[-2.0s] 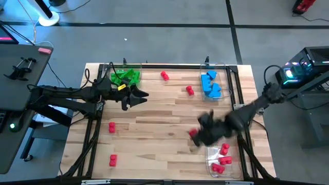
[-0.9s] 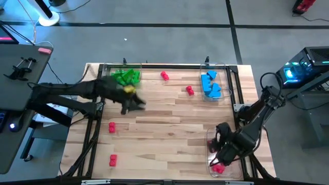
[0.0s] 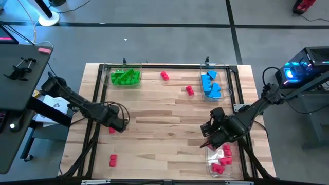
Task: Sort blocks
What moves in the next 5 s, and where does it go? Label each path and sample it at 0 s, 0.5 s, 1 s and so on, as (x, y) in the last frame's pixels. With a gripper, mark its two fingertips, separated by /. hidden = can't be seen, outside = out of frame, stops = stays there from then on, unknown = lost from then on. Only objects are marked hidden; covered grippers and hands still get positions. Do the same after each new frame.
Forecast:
red block: (212, 146) (212, 146) (212, 146) (212, 146) (212, 146) hidden (207, 141) (199, 139) (190, 136) (189, 134) (190, 133)
red block: (112, 127) hidden hidden hidden (158, 110) (162, 107) (151, 99) (161, 107) (177, 120) (189, 138) (194, 147)
clear plastic tray: (224, 153) (224, 153) (224, 153) (224, 153) (224, 153) (224, 153) (217, 149) (209, 144) (202, 141) stops
robot's left gripper: (111, 122)/(118, 124) (107, 124)/(115, 125) (112, 127)/(119, 127) (141, 120)/(143, 121) (165, 111)/(166, 114) (167, 104)/(167, 107) (155, 97)/(154, 101) (152, 96)/(152, 100) (178, 116)/(178, 119) (196, 132)/(195, 137) (173, 115)/(173, 123)
robot's right gripper: (208, 124)/(217, 121) (208, 124)/(216, 120) (207, 124)/(216, 121) (202, 126)/(211, 122) (205, 130)/(213, 127) (222, 152)/(223, 152) (209, 142)/(209, 142) (188, 130)/(188, 130) (203, 114)/(203, 114) (199, 111)/(199, 111) (199, 107)/(199, 107)

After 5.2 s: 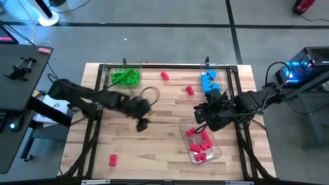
red block: (113, 160) (113, 160) (113, 160) (113, 160) hidden (168, 117) (180, 121) (190, 130) (192, 135) stops
robot's left gripper: (149, 113)/(151, 122) (107, 143)/(115, 147) (105, 157)/(114, 159) (110, 159)/(118, 161) (119, 156)/(123, 157) (154, 121)/(155, 123) (182, 117)/(182, 119) (193, 124)/(194, 129) (182, 100)/(183, 107) (141, 72)/(141, 79) (124, 80)/(123, 83)
robot's right gripper: (199, 105)/(199, 105) (198, 101)/(198, 101) (198, 97)/(198, 97) (199, 99)/(199, 99) (200, 100)/(200, 100) (196, 109)/(196, 109) (197, 114)/(197, 114) (195, 109)/(195, 109) (195, 103)/(195, 103) (184, 81)/(187, 80) (189, 82)/(195, 78)

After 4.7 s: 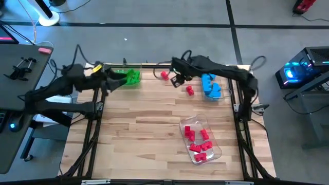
red block: (190, 90) (190, 90) (190, 91) (188, 91) (186, 94) (186, 96) (186, 96) hidden hidden hidden (195, 138)
robot's left gripper: (128, 75)/(128, 80) (125, 80)/(123, 83) (126, 80)/(125, 83) (127, 80)/(125, 84) (128, 81)/(127, 84) (129, 82)/(129, 85) (129, 83)/(128, 86) (129, 82)/(128, 85) (133, 83)/(132, 86) (134, 84)/(134, 88) (134, 86)/(133, 89)
robot's right gripper: (181, 79)/(186, 76) (187, 85)/(193, 81) (192, 95)/(197, 91) (185, 91)/(191, 88) (179, 96)/(184, 92) (185, 95)/(189, 90) (184, 97)/(186, 95) (185, 95)/(185, 95) (182, 125)/(182, 125) (198, 140)/(200, 139) (169, 130)/(173, 125)

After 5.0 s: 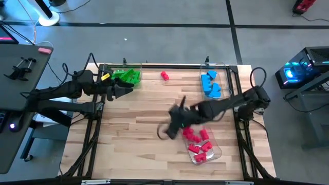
red block: (164, 76) (164, 76) (164, 76) (164, 76) (164, 76) (165, 76) (166, 77) (165, 86) (161, 108) hidden (156, 119)
robot's left gripper: (134, 86)/(133, 89) (134, 86)/(133, 89) (134, 86)/(133, 89) (148, 78)/(149, 81) (165, 72)/(166, 72) (164, 75)/(164, 75) (166, 73)/(166, 73) (163, 81)/(163, 81) (158, 101)/(158, 101) (158, 124)/(158, 124) (151, 114)/(151, 114)
robot's right gripper: (169, 130)/(173, 125) (161, 77)/(166, 77) (166, 77)/(171, 77) (187, 64)/(187, 64) (198, 79)/(198, 79) (186, 100)/(186, 100) (180, 100)/(180, 100) (179, 100)/(179, 100) (179, 99)/(179, 99) (176, 103)/(176, 103) (172, 100)/(172, 100)

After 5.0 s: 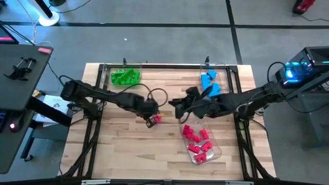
red block: (186, 130) (186, 130) (186, 130) (186, 130) (186, 130) (186, 130) (186, 130) (186, 130) (186, 130) (186, 130) (190, 137)
red block: (194, 149) (194, 149) (194, 149) (194, 149) (194, 149) (194, 149) (194, 149) (194, 149) (194, 149) (195, 149) (199, 156)
red block: (190, 134) (190, 134) (190, 134) (190, 134) (190, 134) (190, 134) (190, 135) (190, 136) (189, 139) (189, 142) (192, 149)
red block: (195, 138) (195, 138) (195, 138) (195, 138) (195, 138) (195, 138) (195, 138) (196, 138) (198, 139) (200, 140) (204, 147)
red block: (156, 119) hidden hidden (155, 119) hidden (171, 122) (185, 129) (190, 131) (192, 131) (194, 131) (198, 137)
clear plastic tray: (200, 140) (200, 140) (200, 140) (200, 140) (200, 140) (200, 140) (200, 140) (200, 140) (200, 140) (200, 140) (205, 147)
robot's left gripper: (151, 114)/(151, 114) (161, 117)/(161, 117) (157, 115)/(162, 120) (153, 117)/(159, 123) (152, 117)/(153, 119) (174, 115)/(174, 118) (191, 135)/(190, 137) (188, 124)/(187, 131) (158, 93)/(159, 98) (138, 99)/(138, 99) (141, 101)/(141, 101)
robot's right gripper: (172, 100)/(172, 100) (182, 92)/(182, 92) (183, 97)/(183, 97) (184, 97)/(184, 97) (184, 98)/(184, 98) (184, 93)/(184, 93) (183, 88)/(183, 88) (183, 91)/(183, 91) (186, 100)/(186, 100) (183, 110)/(183, 110) (189, 119)/(189, 119)

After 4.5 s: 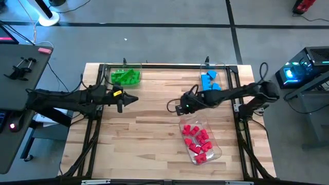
red block: (186, 130) (190, 137) (194, 144) (196, 148) (196, 148) (196, 148) (206, 144) (206, 144) hidden hidden hidden
red block: (195, 149) (199, 156) (202, 163) (205, 168) (205, 168) (205, 168) (209, 164) (209, 164) (213, 164) (217, 163) (221, 162)
red block: (189, 142) (192, 149) (196, 156) (198, 160) (198, 160) (198, 160) (205, 155) (205, 155) (210, 154) (214, 153) (219, 152)
red block: (200, 140) (204, 147) (208, 153) (210, 157) (210, 157) (210, 157) (216, 156) (216, 156) (220, 156) (224, 156) (228, 155)
red block: (194, 131) (198, 137) (202, 144) (205, 148) (205, 148) (205, 148) (213, 146) (213, 146) (217, 145) (221, 145) (225, 144)
clear plastic tray: (200, 140) (205, 147) (209, 155) (212, 159) (212, 159) (212, 159) (217, 158) (217, 158) (221, 157) (225, 157) (229, 156)
robot's left gripper: (138, 99)/(138, 99) (141, 101)/(141, 101) (144, 102)/(144, 102) (144, 102)/(144, 102) (144, 103)/(144, 103) (144, 103)/(144, 103) (144, 103)/(144, 103) (144, 103)/(144, 103) (144, 102)/(144, 102) (144, 102)/(144, 102) (139, 100)/(139, 100)
robot's right gripper: (183, 110)/(183, 110) (189, 119)/(189, 119) (199, 132)/(199, 132) (179, 127)/(179, 127) (164, 161)/(164, 161) (178, 167)/(178, 167) (196, 150)/(196, 150) (186, 163)/(186, 163) (205, 169)/(205, 169) (210, 170)/(210, 170) (201, 165)/(201, 165)

